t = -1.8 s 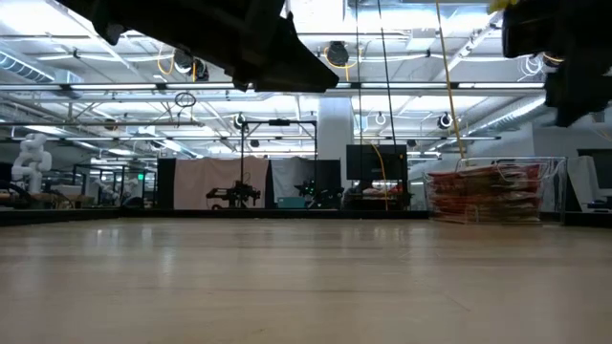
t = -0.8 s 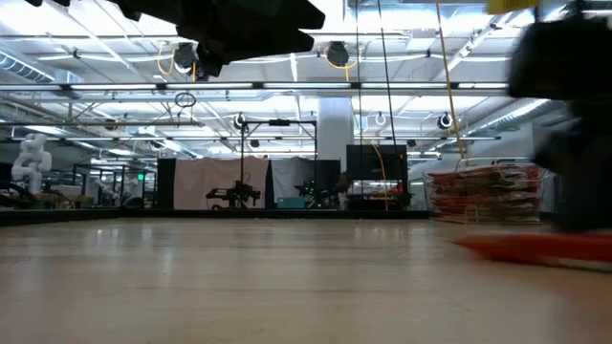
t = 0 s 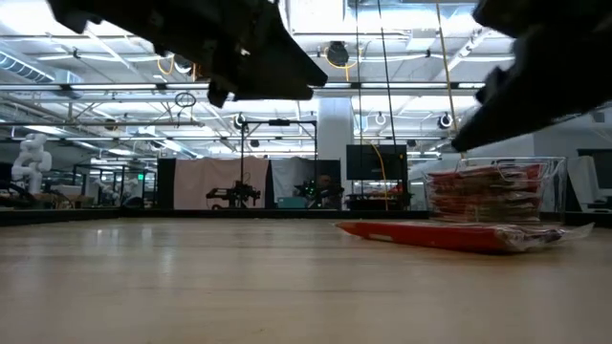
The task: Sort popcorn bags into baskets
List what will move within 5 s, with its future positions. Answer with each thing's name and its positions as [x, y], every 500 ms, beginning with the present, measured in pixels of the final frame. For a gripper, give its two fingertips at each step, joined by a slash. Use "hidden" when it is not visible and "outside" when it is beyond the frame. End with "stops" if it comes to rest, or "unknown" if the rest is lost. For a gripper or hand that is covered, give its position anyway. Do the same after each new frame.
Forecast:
red popcorn bag: [459, 236] [459, 236] [458, 233] [457, 231] [448, 225] [441, 195] [432, 113] [423, 40] [440, 28] [462, 81] [475, 127]
robot's left gripper: [312, 93]/[324, 80] [362, 182]/[374, 181] [368, 214]/[381, 218] [364, 229]/[377, 234] [362, 232]/[375, 237] [365, 165]/[377, 165] [352, 90]/[364, 86] [317, 129]/[330, 130] [332, 119]/[344, 121] [339, 130]/[350, 133] [344, 125]/[354, 127]
robot's right gripper: [461, 140]/[456, 144] [602, 183]/[580, 186] [606, 194]/[565, 188] outside/[562, 201] [519, 239]/[484, 205] [494, 197]/[490, 193] [459, 92]/[458, 91] [442, 30]/[442, 29] [449, 24]/[449, 22] [462, 69]/[463, 68] [483, 126]/[483, 125]

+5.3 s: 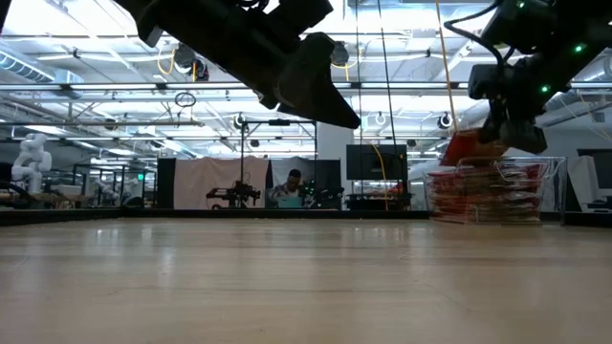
red popcorn bag: [475, 149] [479, 155] [480, 156] [484, 157] [489, 160] [491, 167] stops
robot's left gripper: [346, 122]/[356, 124] [347, 123]/[357, 125] [350, 127]/[359, 128] [350, 134]/[359, 134] [357, 134]/[365, 130] [359, 133]/[366, 128] [280, 52]/[285, 43] [241, 56]/[242, 51] [237, 46]/[237, 45] [209, 72]/[209, 72] [198, 103]/[198, 103]
robot's right gripper: [482, 135]/[482, 134] [486, 144]/[485, 138] [479, 149]/[478, 136] [482, 135]/[484, 120] [511, 131]/[507, 117] [502, 103]/[503, 97] [404, 14]/[402, 25] [452, 101]/[452, 101] [411, 61]/[411, 61] [421, 76]/[421, 76] [449, 83]/[449, 83]

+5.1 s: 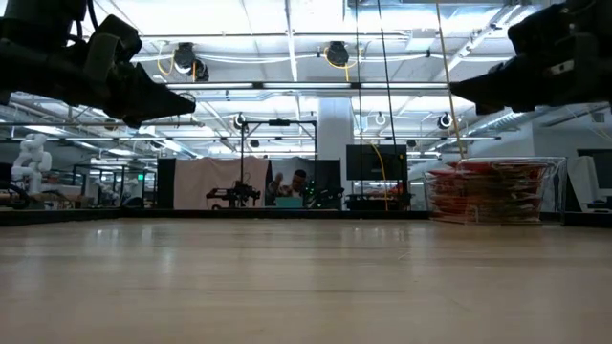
robot's left gripper: [196, 107]/[196, 106] [196, 107]/[195, 107] [183, 108]/[183, 107] [179, 95]/[179, 95] [177, 95]/[177, 95] [175, 89]/[175, 88] [161, 81]/[161, 81] [150, 80]/[149, 80] [148, 86]/[147, 85] [140, 78]/[140, 78] [142, 80]/[139, 78]
robot's right gripper: [452, 86]/[452, 86] [466, 100]/[466, 100] [482, 91]/[482, 91] [479, 98]/[479, 98] [483, 94]/[483, 94] [491, 91]/[491, 91] stops

